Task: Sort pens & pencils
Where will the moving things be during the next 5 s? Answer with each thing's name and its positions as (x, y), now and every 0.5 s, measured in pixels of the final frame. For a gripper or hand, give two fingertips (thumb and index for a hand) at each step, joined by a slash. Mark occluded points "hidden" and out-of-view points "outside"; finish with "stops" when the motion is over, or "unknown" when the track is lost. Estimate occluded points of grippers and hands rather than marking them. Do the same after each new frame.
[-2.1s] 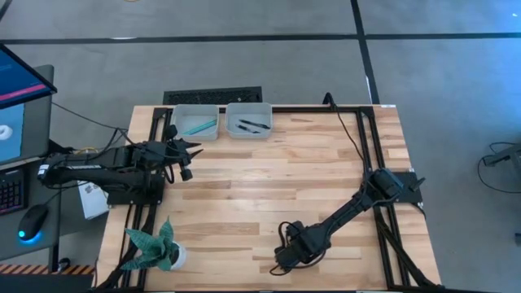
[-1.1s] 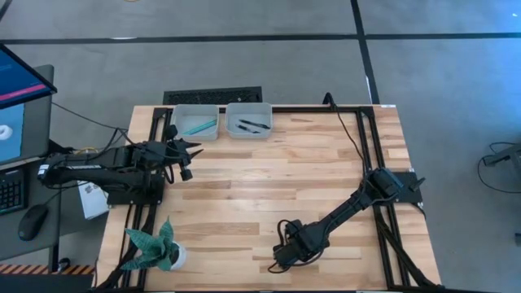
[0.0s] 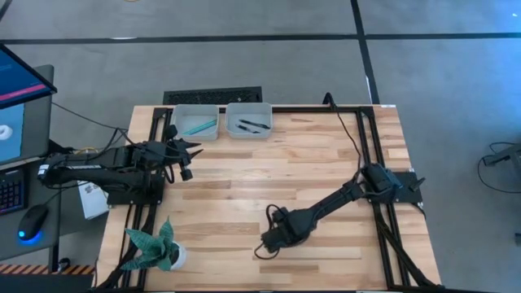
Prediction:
robot's right gripper: (283, 235)/(287, 233) (277, 220)/(280, 218) (271, 205)/(273, 202) (265, 176)/(267, 173) (259, 133)/(261, 130) (264, 118)/(265, 115) (255, 113)/(257, 110) (260, 123)/(261, 120) (260, 121)/(261, 118) (258, 121)/(260, 116) (255, 90)/(259, 84)

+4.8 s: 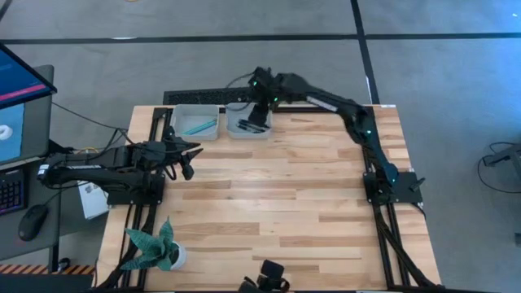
robot's left gripper: (201, 145)/(203, 149) (187, 119)/(191, 122) (182, 120)/(186, 123) (174, 114)/(178, 117) (161, 115)/(165, 117) (166, 121)/(169, 123) (186, 133)/(188, 136) stops
robot's right gripper: (255, 113)/(259, 106) (275, 72)/(280, 65) (323, 69)/(329, 63) (340, 103)/(345, 99) (351, 117)/(355, 113) (350, 120)/(354, 117) (350, 120)/(354, 117) (349, 122)/(353, 119) (342, 124)/(346, 122) stops

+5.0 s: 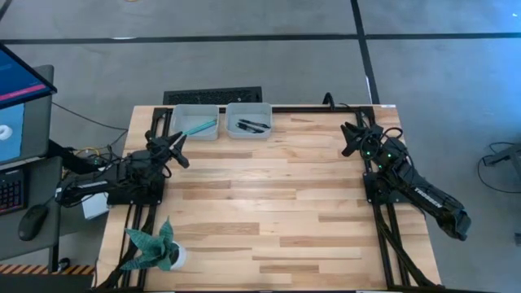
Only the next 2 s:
human hand: outside outside (12, 226)/(26, 225) (23, 217)/(36, 218) (24, 218)/(36, 219)

